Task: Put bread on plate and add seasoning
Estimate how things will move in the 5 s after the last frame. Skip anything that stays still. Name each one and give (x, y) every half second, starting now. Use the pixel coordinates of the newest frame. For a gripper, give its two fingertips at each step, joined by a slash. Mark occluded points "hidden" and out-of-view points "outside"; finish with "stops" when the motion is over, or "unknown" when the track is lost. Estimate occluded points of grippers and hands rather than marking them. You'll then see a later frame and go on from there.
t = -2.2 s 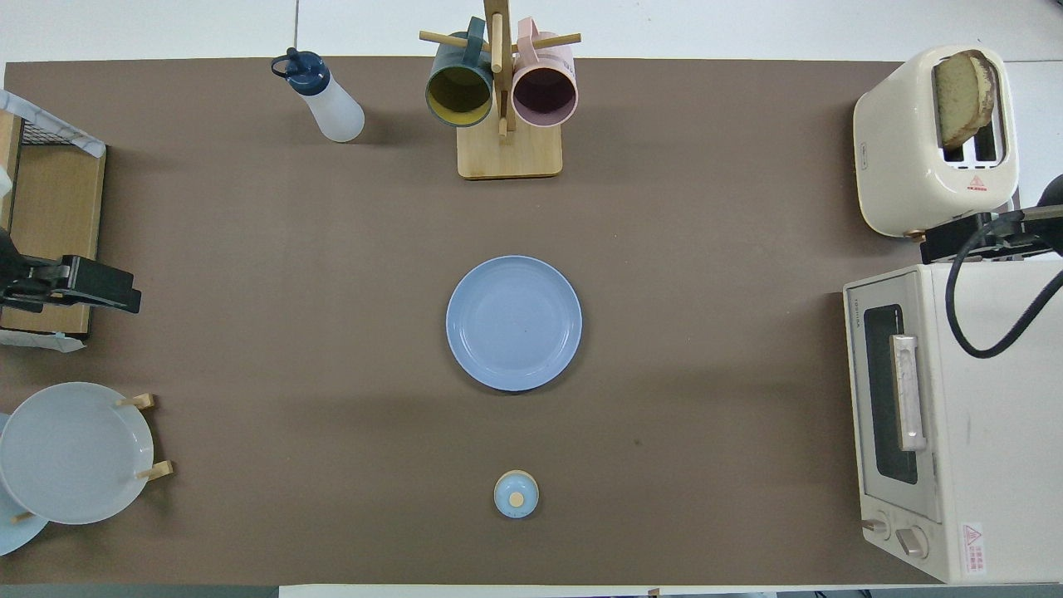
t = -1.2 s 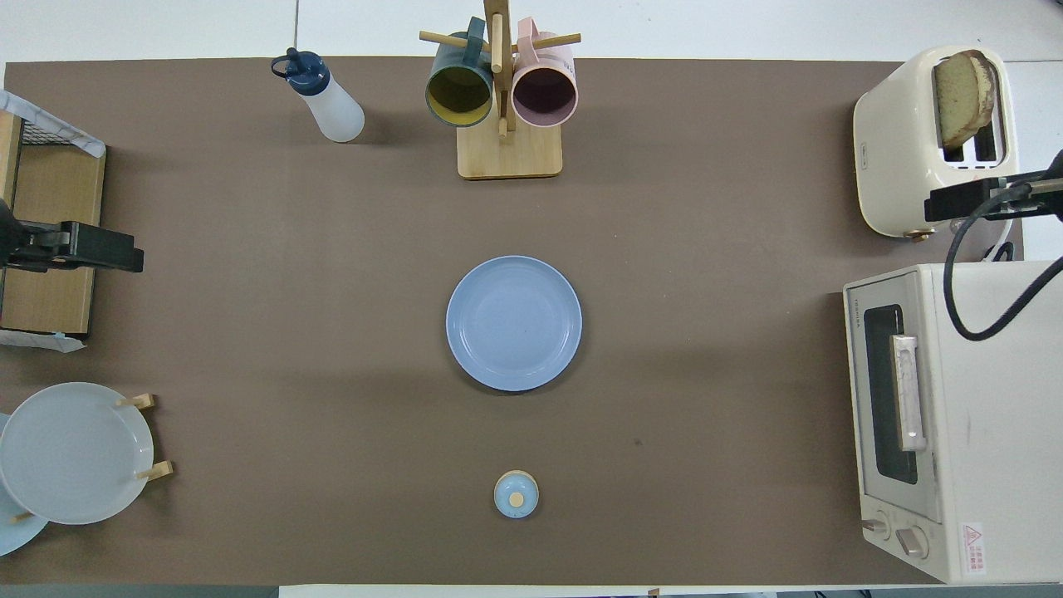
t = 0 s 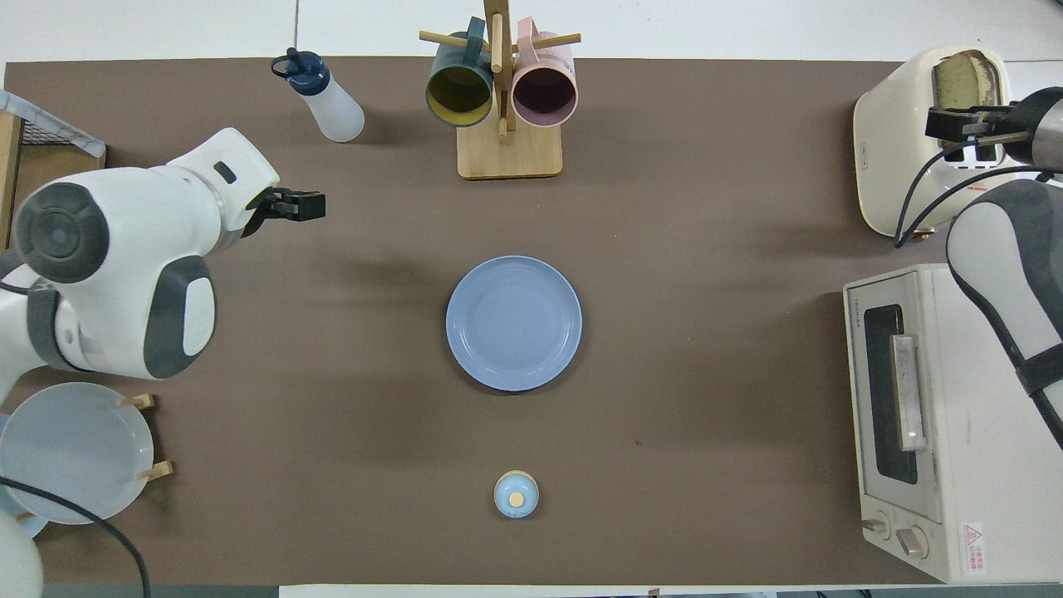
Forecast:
slice of bread: (962, 101) (962, 101) (981, 86) (952, 98) (804, 152) (624, 223) (491, 303) (483, 319) (495, 327) (516, 323) (524, 321)
robot's left gripper: (311, 194)/(245, 188) (370, 185)/(311, 185) (359, 145)/(299, 151) (366, 130)/(308, 138) (360, 115)/(301, 124) (343, 102)/(285, 112) (347, 97)/(289, 107) (349, 92)/(291, 102) (341, 88)/(308, 94) (343, 82)/(317, 87) (309, 94)/(279, 91)
robot's right gripper: (1010, 105)/(933, 112) (993, 106)/(959, 112) (994, 97)/(986, 99) (1027, 72)/(1019, 74) (831, 127)/(824, 130) (617, 219)/(609, 220) (509, 302)/(503, 303) (490, 323)/(484, 324) (504, 332)/(499, 333) (551, 325)/(545, 325) (571, 318)/(544, 319)

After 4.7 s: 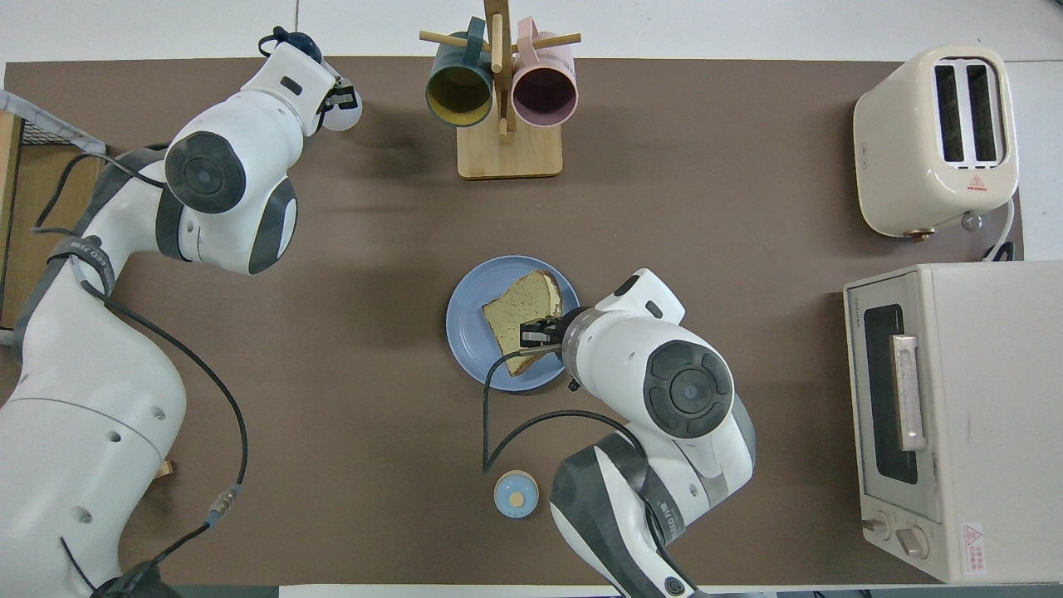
squeeze bottle with blue cap: (319, 85) (299, 114) (312, 233) (348, 348) (376, 382) stops
robot's left gripper: (334, 78)/(307, 81) (309, 126)/(278, 118) (307, 279)/(285, 252) (345, 394)/(332, 362) (367, 419)/(356, 386) stops
robot's right gripper: (554, 322)/(549, 323) (586, 309)/(539, 309) (596, 283)/(524, 280) (539, 298)/(474, 276) (444, 337)/(399, 324) (436, 357)/(390, 349) (444, 373)/(399, 367) (440, 379)/(405, 374) (439, 379)/(405, 374) (434, 379)/(409, 376) (423, 376)/(418, 376)

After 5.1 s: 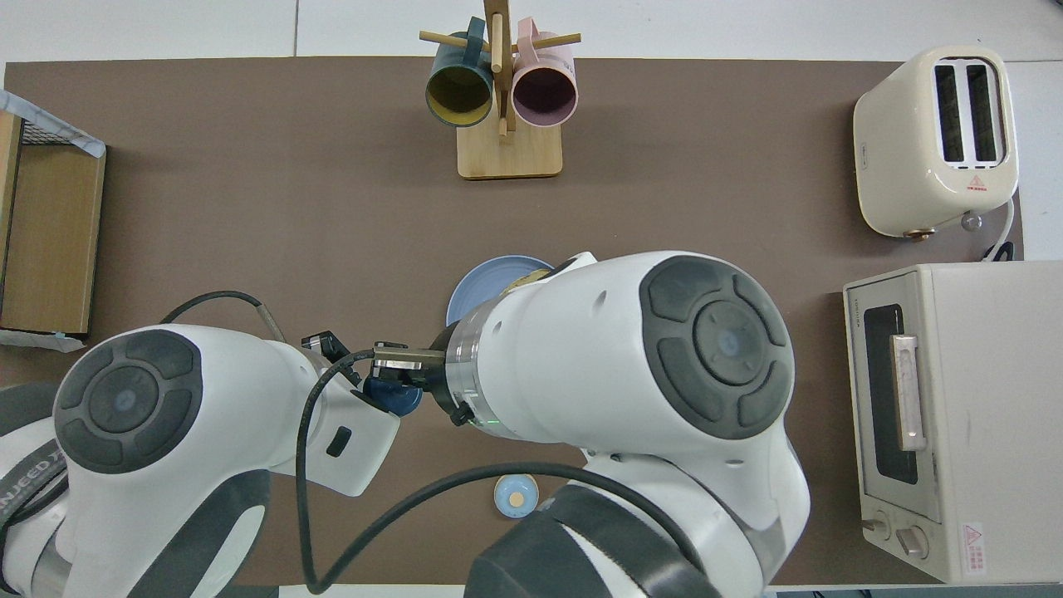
squeeze bottle with blue cap: (380, 389) (379, 388) (379, 387) (371, 377) (366, 360) (409, 337) (410, 337) (408, 319) (427, 287) (431, 274) (441, 280)
robot's left gripper: (369, 420)/(360, 386) (366, 416)/(357, 382) (368, 420)/(359, 386) (362, 416)/(353, 382) (339, 379)/(330, 346) (378, 351)/(372, 319) (411, 347)/(409, 318) (392, 336)/(392, 306) (414, 292)/(420, 263) (404, 273)/(412, 245) (440, 292)/(450, 265)
robot's right gripper: (423, 376)/(418, 375) (421, 362)/(417, 361) (444, 341)/(424, 335) (573, 319)/(495, 291) (809, 287)/(723, 281) (968, 267)/(877, 272) (1002, 275)/(910, 279) (1009, 275)/(917, 278) (1039, 285)/(947, 287) stops

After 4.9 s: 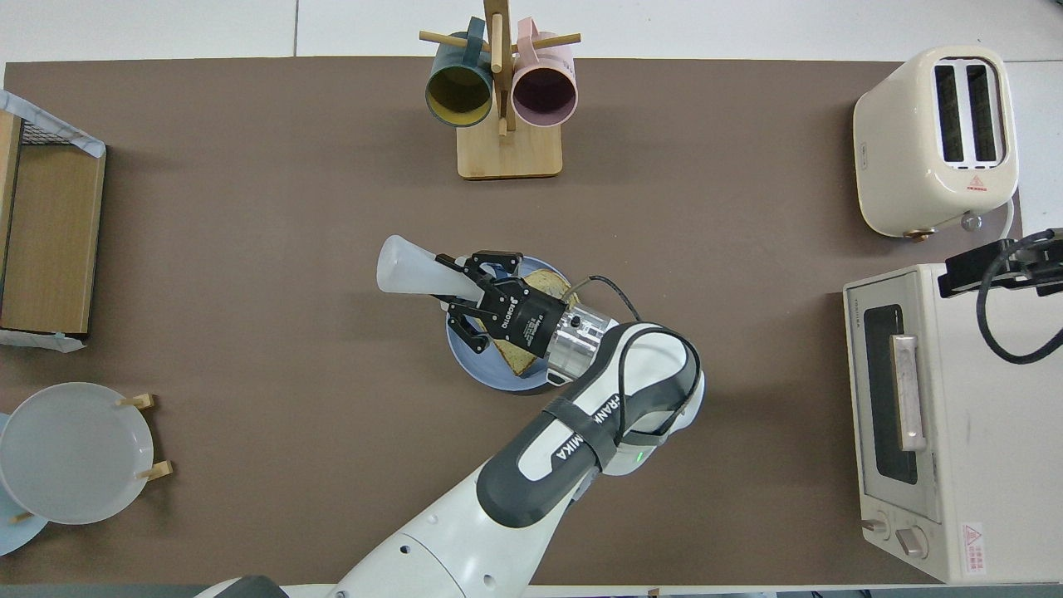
squeeze bottle with blue cap: (440, 279) (444, 284) (451, 294) (412, 285) (314, 240) (265, 168) (263, 130) (298, 122) (321, 130) (333, 137) (336, 140)
robot's left gripper: (426, 283)/(436, 257) (419, 280)/(428, 253) (411, 272)/(420, 244) (426, 304)/(432, 275) (293, 256)/(271, 223) (272, 173)/(236, 155) (278, 126)/(244, 120) (320, 117)/(291, 113) (343, 130)/(317, 126) (345, 135)/(323, 131) (356, 141)/(306, 132)

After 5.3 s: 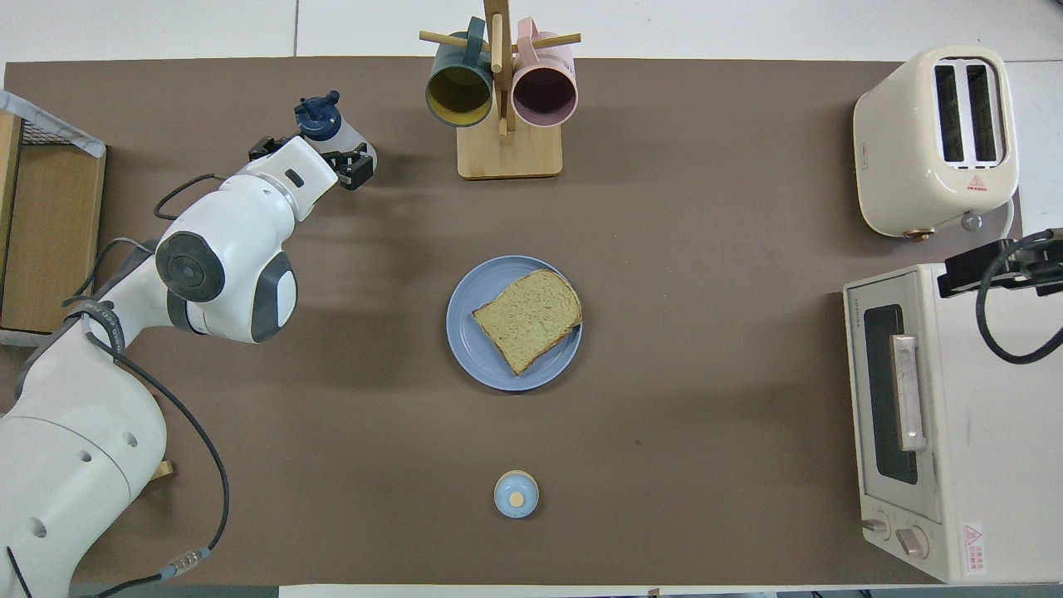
robot's left gripper: (359, 143)/(301, 133) (363, 160)/(306, 150) (378, 211)/(318, 200) (403, 237)/(331, 231) (199, 258)/(111, 240) (90, 285)/(0, 264) (82, 286)/outside (83, 279)/outside (99, 289)/(6, 279) (76, 285)/outside (94, 285)/(3, 275)

